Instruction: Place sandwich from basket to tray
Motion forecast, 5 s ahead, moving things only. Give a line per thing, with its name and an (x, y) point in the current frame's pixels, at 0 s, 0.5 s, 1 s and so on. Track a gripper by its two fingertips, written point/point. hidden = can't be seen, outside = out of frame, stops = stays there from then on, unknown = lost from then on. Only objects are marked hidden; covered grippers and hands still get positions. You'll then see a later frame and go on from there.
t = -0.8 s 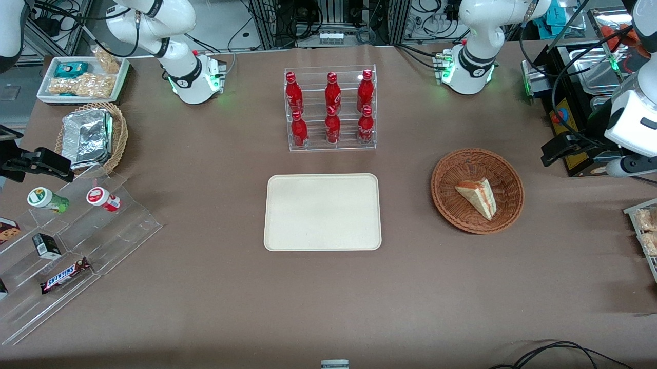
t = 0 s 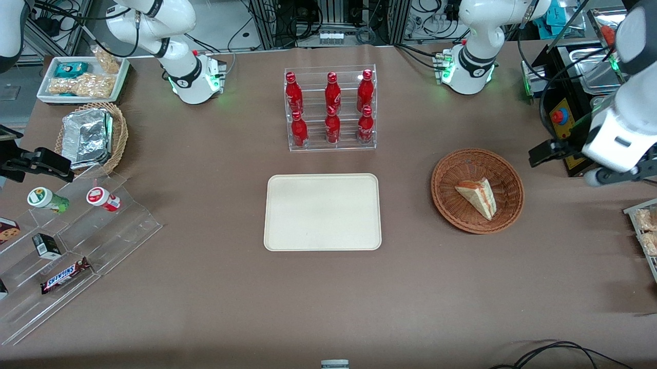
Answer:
triangular sandwich: (477, 197) (477, 197) (477, 197) (477, 197) (477, 197) (477, 197) (479, 198) (482, 199) (449, 198) (385, 194) (345, 194)
gripper: (533, 164)/(571, 156) (505, 200)/(529, 180) (491, 209)/(507, 186) (483, 208)/(497, 185) (478, 205)/(493, 183) (471, 202)/(485, 181) (468, 200)/(481, 182) (474, 197)/(477, 192) (455, 190)/(459, 187) (376, 176)/(380, 174) (331, 182)/(335, 181)

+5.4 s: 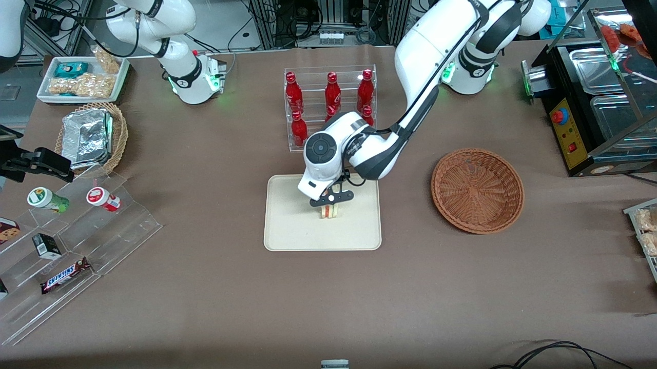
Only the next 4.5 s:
gripper: (325, 186)/(333, 184) (318, 191)/(341, 185) (338, 195)/(367, 183) (427, 168)/(460, 151) (532, 160)/(566, 139) (560, 148)/(599, 134) (564, 126)/(607, 116) (573, 124)/(617, 118) (559, 136)/(601, 132) (536, 149)/(577, 148)

